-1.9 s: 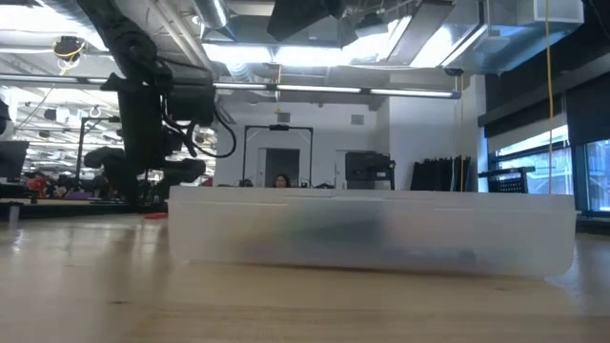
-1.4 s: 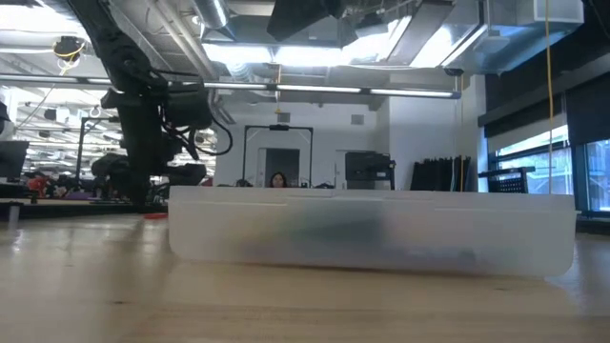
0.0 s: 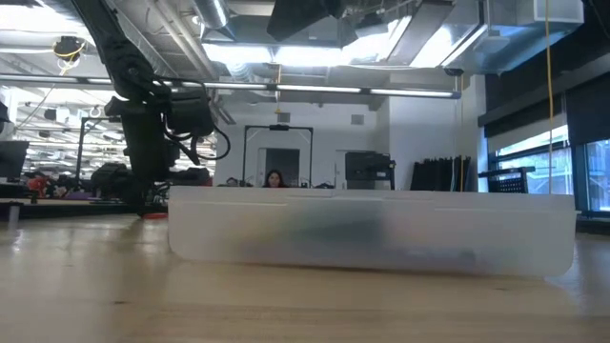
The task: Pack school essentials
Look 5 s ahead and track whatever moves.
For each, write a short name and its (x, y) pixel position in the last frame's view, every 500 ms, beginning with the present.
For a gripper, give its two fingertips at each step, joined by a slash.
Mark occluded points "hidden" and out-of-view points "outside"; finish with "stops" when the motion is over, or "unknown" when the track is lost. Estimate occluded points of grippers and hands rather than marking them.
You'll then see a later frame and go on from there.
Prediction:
red marker-like item: (158, 216) (158, 216) (159, 216) (159, 216) (159, 216) (159, 216) (159, 216) (160, 217) (164, 218) (168, 219) (170, 221)
robot's left gripper: (140, 219)/(172, 221) (139, 220)/(171, 222) (143, 221)/(166, 223) (145, 221)/(162, 222) (148, 219)/(160, 221) (149, 219)/(159, 220) (151, 218)/(160, 220) (155, 218)/(163, 219) (162, 216)/(170, 217) (166, 221)/(173, 222) (155, 227)/(159, 230)
robot's right gripper: (270, 35)/(277, 40) (270, 35)/(277, 40) (270, 35)/(277, 40) (270, 35)/(277, 40) (270, 35)/(277, 40) (270, 35)/(277, 40) (270, 35)/(277, 40) (270, 35)/(277, 40) (270, 35)/(277, 40) (274, 37)/(279, 41) (283, 34)/(282, 40)

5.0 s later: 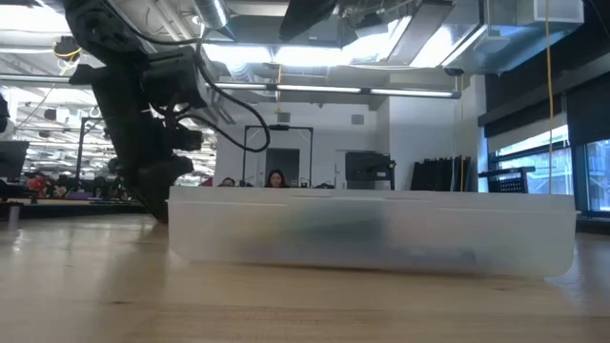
robot's left gripper: (155, 227)/(159, 230) (152, 226)/(152, 229) (151, 224)/(146, 225) (153, 223)/(149, 224) (155, 223)/(148, 224) (172, 220)/(162, 221) (170, 228)/(160, 231) (168, 232)/(159, 236) (168, 233)/(162, 235) (170, 232)/(162, 237) (166, 237)/(159, 242)
robot's right gripper: (283, 34)/(282, 40) (284, 25)/(281, 34) (282, 24)/(281, 33) (274, 18)/(273, 28) (274, 18)/(273, 28) (274, 18)/(273, 28) (271, 16)/(271, 26) (269, 14)/(269, 25) (269, 15)/(269, 25) (269, 15)/(269, 25) (265, 11)/(265, 22)

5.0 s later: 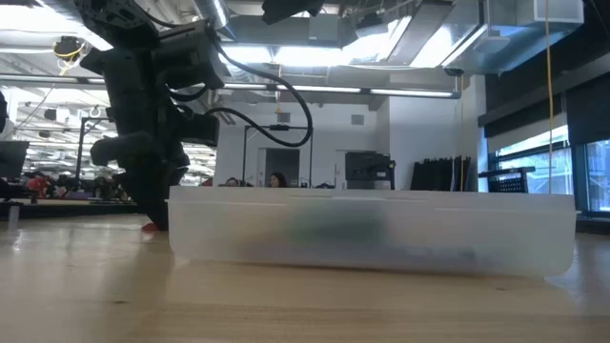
red marker-like item: (160, 227) (160, 227) (153, 224) (146, 216) (141, 194) (133, 156) (168, 113) (224, 103) (243, 124) (239, 149) (232, 173)
robot's left gripper: (166, 237)/(159, 242) (163, 239)/(160, 241) (163, 230)/(160, 231) (151, 221)/(147, 221) (151, 197)/(148, 196) (131, 160)/(125, 156) (172, 112)/(165, 106) (239, 83)/(232, 75) (249, 158)/(242, 154) (248, 169)/(240, 166) (250, 170)/(239, 167)
robot's right gripper: (265, 11)/(265, 22) (264, 11)/(265, 21) (264, 11)/(264, 21) (263, 9)/(263, 20) (259, 6)/(259, 17) outside/(260, 6) outside outside outside outside outside

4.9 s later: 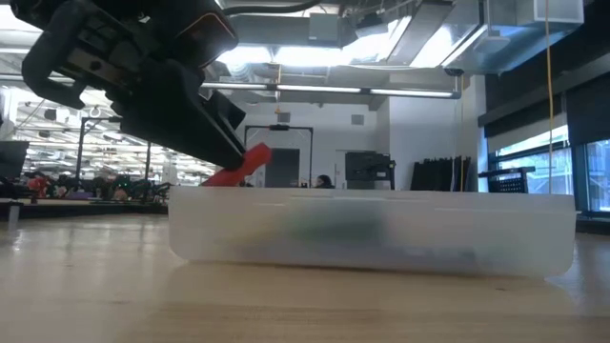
red marker-like item: (235, 169) (216, 188) (213, 192) stops
robot's left gripper: (249, 170)/(240, 167) (256, 171)/(238, 165) (242, 112)/(223, 98) (232, 81)/(219, 69) (224, 90)/(211, 80) stops

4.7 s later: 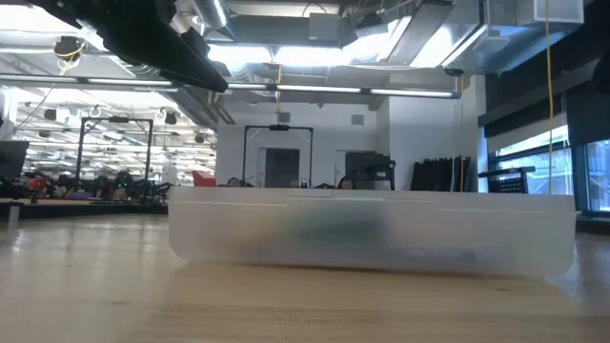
robot's left gripper: (224, 88)/(209, 77) (224, 88)/(209, 77) (224, 87)/(209, 77) (224, 87)/(209, 77) (220, 75)/(198, 63) stops

